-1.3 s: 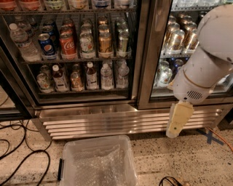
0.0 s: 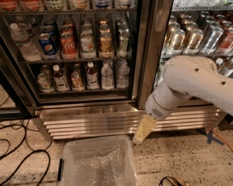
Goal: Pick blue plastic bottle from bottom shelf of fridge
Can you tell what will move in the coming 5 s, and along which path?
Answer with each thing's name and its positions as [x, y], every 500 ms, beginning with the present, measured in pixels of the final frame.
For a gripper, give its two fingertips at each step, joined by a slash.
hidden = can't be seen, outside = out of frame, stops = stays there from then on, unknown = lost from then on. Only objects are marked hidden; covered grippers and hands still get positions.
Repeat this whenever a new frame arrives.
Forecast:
robot gripper: [136, 142]/[150, 102] [129, 143]/[145, 103] [125, 144]/[141, 105] [111, 147]/[130, 110] [105, 143]/[125, 109] [100, 140]/[121, 109] [94, 140]/[115, 110] [92, 131]/[114, 106] [90, 122]/[114, 102] [87, 118]/[112, 99] [84, 114]/[110, 97]

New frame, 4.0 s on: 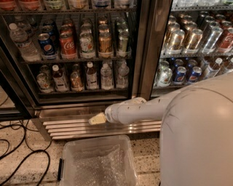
robot gripper: [90, 122]/[114, 102] [87, 118]/[112, 99] [84, 114]/[110, 97] [82, 108]/[107, 93] [79, 103]/[103, 89] [80, 100]/[103, 88] [81, 97]/[105, 87] [83, 92]/[105, 83] [83, 85]/[102, 77] [83, 80]/[99, 73] [84, 79]/[99, 73]

